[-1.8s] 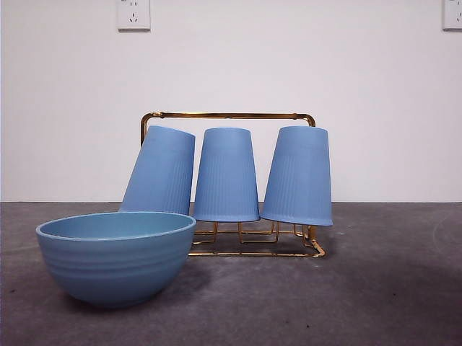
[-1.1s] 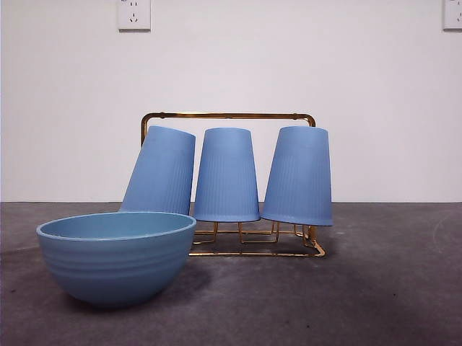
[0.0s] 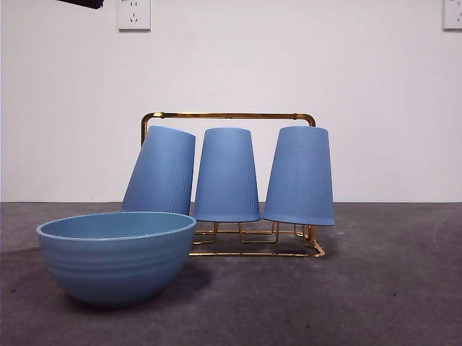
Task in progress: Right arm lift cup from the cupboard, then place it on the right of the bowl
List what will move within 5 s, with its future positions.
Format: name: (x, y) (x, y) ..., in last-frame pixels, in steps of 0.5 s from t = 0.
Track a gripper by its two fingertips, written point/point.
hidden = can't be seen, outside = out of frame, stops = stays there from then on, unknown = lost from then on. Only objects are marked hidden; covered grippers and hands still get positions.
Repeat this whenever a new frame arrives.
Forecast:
blue ribbed cup: (300, 177) (300, 177) (300, 177) (300, 177) (300, 177) (300, 177) (300, 176) (311, 108) (353, 48) (332, 86) (267, 115)
left gripper: (101, 6)/(141, 0) (93, 24)/(134, 0) (86, 37)/(127, 0) (76, 24)/(117, 0) (65, 11)/(106, 0) (62, 5)/(103, 0) (65, 4)/(106, 0) (66, 5)/(106, 0) (82, 41)/(125, 0) (121, 119)/(171, 31) (168, 144)/(217, 36)
right gripper: outside outside (384, 0)/(430, 23) (334, 1)/(385, 53) (292, 63)/(349, 93) (276, 124)/(331, 132) (282, 150)/(330, 152) (296, 77)/(343, 85) (347, 9)/(397, 24) (342, 35)/(388, 77) (291, 58)/(324, 125)

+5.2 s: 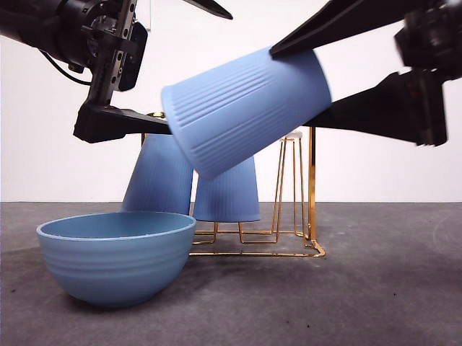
blue ribbed cup: (244, 110) (206, 98) (202, 105) (208, 110) (227, 140) (253, 197) (256, 228) stops
left gripper: (189, 130)/(232, 18) (206, 64)/(215, 56) (212, 68)/(219, 59) (224, 75)/(232, 67) (256, 112)/(265, 107) (283, 180)/(294, 180) (273, 216)/(311, 222) (235, 158)/(322, 155) (208, 71)/(294, 47) outside outside
right gripper: (270, 53)/(297, 125) (233, 63)/(260, 139) (250, 49)/(286, 148) (307, 19)/(344, 99) (368, 0)/(406, 8) outside outside outside outside outside outside

